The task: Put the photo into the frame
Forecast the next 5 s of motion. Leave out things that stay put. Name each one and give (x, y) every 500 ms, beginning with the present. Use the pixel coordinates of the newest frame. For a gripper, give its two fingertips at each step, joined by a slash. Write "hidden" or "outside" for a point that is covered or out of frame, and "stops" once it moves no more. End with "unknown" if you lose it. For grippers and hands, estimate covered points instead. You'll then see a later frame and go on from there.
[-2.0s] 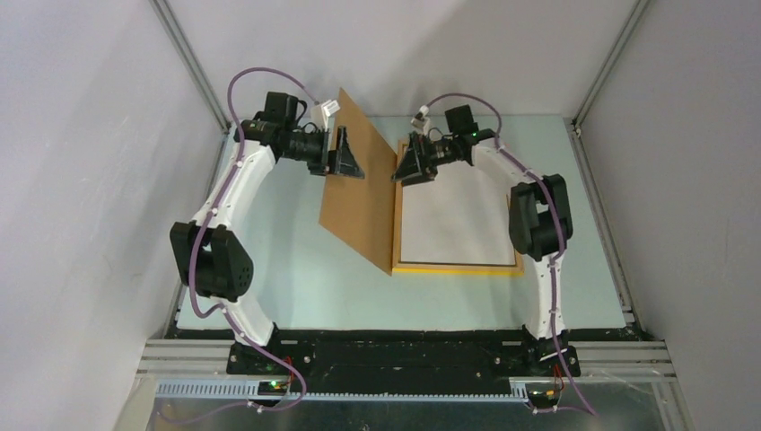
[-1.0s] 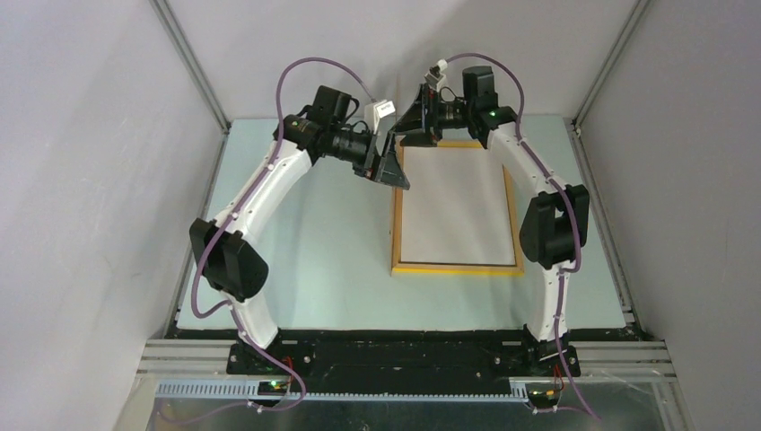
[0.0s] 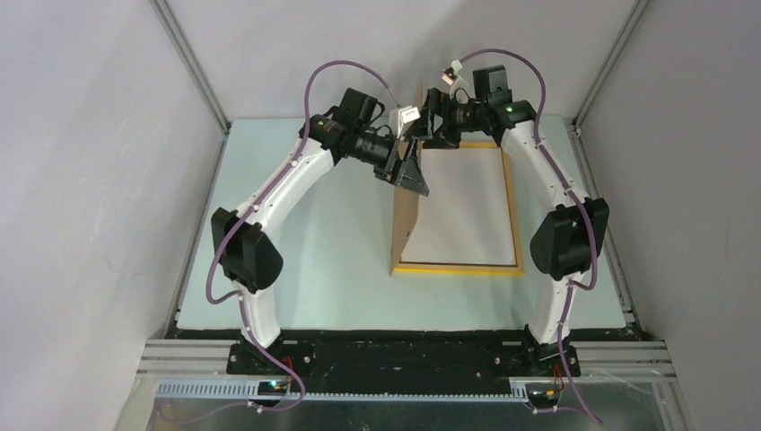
brown backing board: (408, 177) (415, 180) (422, 184) (428, 188) (433, 185) (452, 176) (477, 175) (482, 185) (471, 191) (463, 192) (459, 194)
robot's left gripper: (413, 187)/(429, 193) (416, 185)/(431, 192) (403, 180)/(419, 186) (388, 183)/(404, 188) (368, 176)/(386, 179) (364, 173)/(382, 176) (360, 172)/(382, 174) (359, 179)/(382, 180) stops
robot's right gripper: (404, 138)/(423, 145) (407, 145)/(425, 152) (420, 151)/(435, 154) (443, 161)/(443, 161) (452, 163)/(452, 163) (488, 150)/(488, 150) (520, 155)/(520, 155) (517, 168)/(517, 168) (505, 172)/(505, 172) (495, 173)/(495, 173) (490, 174)/(490, 174)

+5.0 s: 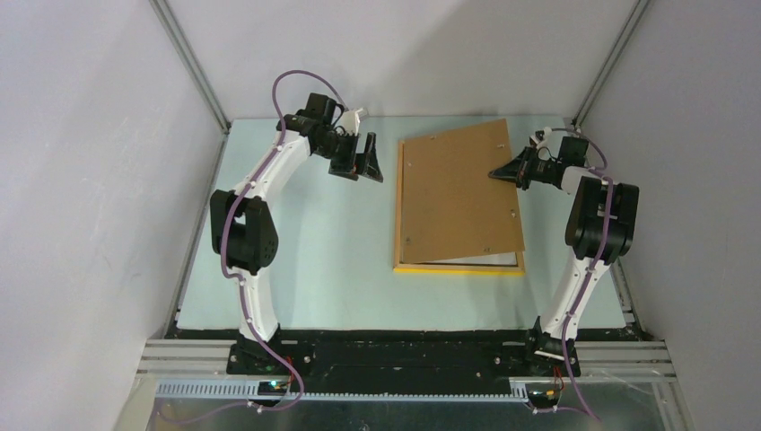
robot's right gripper: (489, 174)/(489, 174) (488, 176)/(488, 176) (487, 177)/(487, 177) (485, 181)/(485, 181) (482, 181)/(487, 189) (480, 188)/(495, 198) (482, 190)/(502, 196) (483, 192)/(504, 196) (490, 197)/(513, 199) (503, 198)/(522, 200) (508, 203)/(512, 204)

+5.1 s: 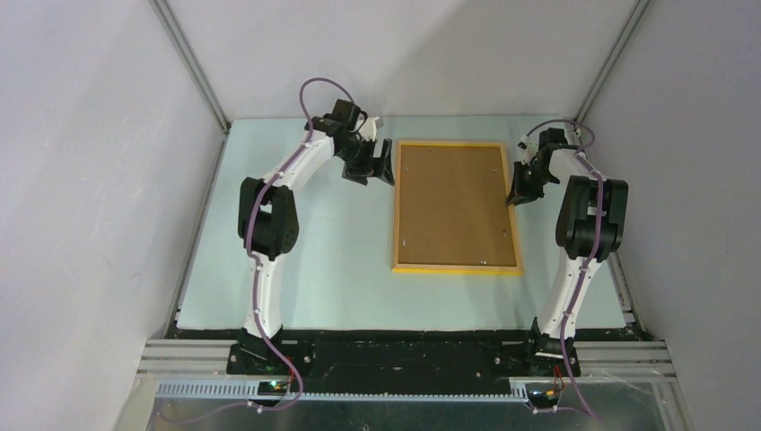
brown backing board: (455, 205) (441, 210) (415, 224) (402, 235) stops
yellow wooden picture frame: (457, 207) (441, 213) (415, 226) (402, 237) stops
robot's left gripper: (368, 183)/(393, 184) (358, 208)/(384, 207) (346, 224)/(369, 222) (340, 230)/(351, 228) stops
robot's right gripper: (509, 204)/(511, 204) (493, 206)/(495, 206) (466, 217)/(468, 217) (457, 228)/(461, 229) (452, 221)/(467, 222) (454, 193)/(470, 195) (452, 194)/(468, 196) (451, 189)/(467, 191) (443, 188)/(459, 191) (441, 191)/(458, 191) (444, 195)/(461, 193)

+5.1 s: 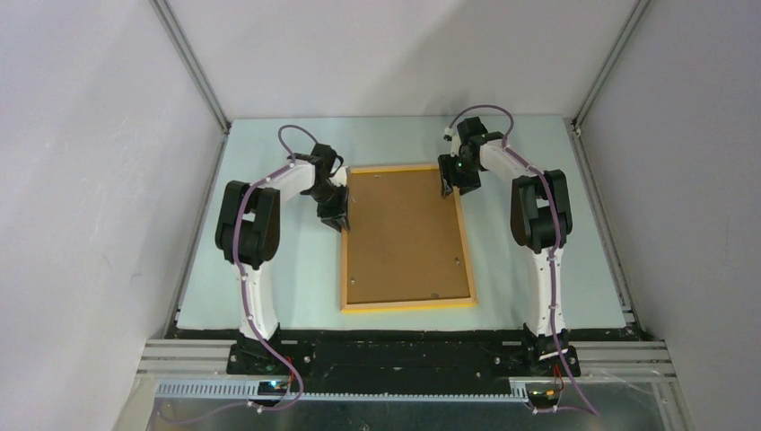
robot's right gripper: (445, 196)/(461, 194) (449, 198)/(461, 196) (454, 198)/(462, 197) (456, 197)/(466, 195) (457, 194)/(471, 192) (453, 197)/(465, 195) (455, 196)/(462, 194) (453, 195)/(462, 192) (458, 186)/(473, 184) (462, 232)/(480, 227) (459, 261)/(478, 251)

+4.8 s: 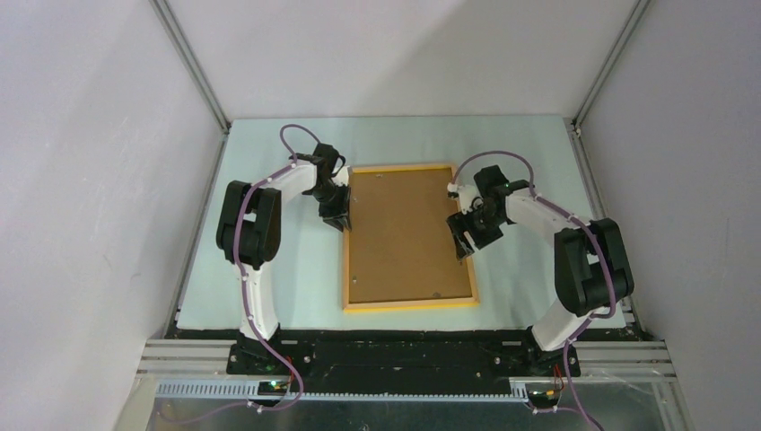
robot's left gripper: (346, 230)/(350, 229) (346, 230)/(350, 229) (346, 230)/(350, 229) (346, 230)/(350, 229) (346, 230)/(350, 229) (346, 230)/(350, 229) (346, 230)/(350, 229) (346, 230)/(350, 229) (346, 230)/(350, 229) (346, 230)/(350, 229) (344, 219)/(366, 218)
robot's right gripper: (459, 257)/(477, 247) (457, 259)/(475, 248) (457, 260)/(472, 250) (461, 257)/(471, 251) (463, 257)/(471, 251) (462, 258)/(472, 249) (461, 260)/(472, 249) (464, 233)/(480, 228) (458, 217)/(472, 216) (460, 221)/(465, 220) (469, 220)/(472, 220)

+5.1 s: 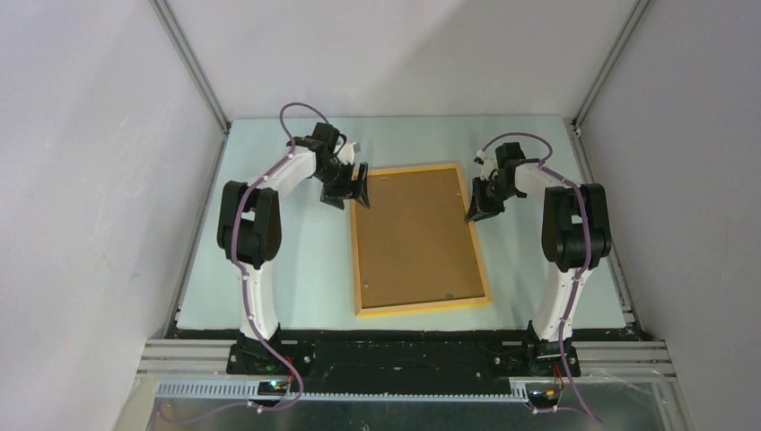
brown backing board: (417, 237) (417, 237) (417, 237) (418, 237) (419, 237) (419, 237) (419, 237) (422, 229) (424, 216) stops
yellow wooden picture frame: (417, 239) (417, 239) (417, 239) (418, 239) (419, 239) (419, 239) (419, 239) (422, 232) (423, 218) stops
robot's left gripper: (345, 208)/(369, 207) (345, 202)/(367, 200) (351, 204)/(369, 204) (353, 204)/(364, 204) (354, 204)/(361, 204) (354, 204)/(361, 204) (343, 208)/(369, 210) (336, 227)/(362, 233) (346, 234)/(371, 243) (347, 228)/(368, 237) (348, 230)/(365, 237)
robot's right gripper: (470, 220)/(472, 220) (471, 220)/(473, 221) (471, 221)/(473, 221) (472, 221)/(474, 221) (472, 221)/(474, 221) (473, 221)/(475, 221) (472, 221)/(475, 221) (477, 217)/(480, 218) (482, 210)/(484, 211) stops

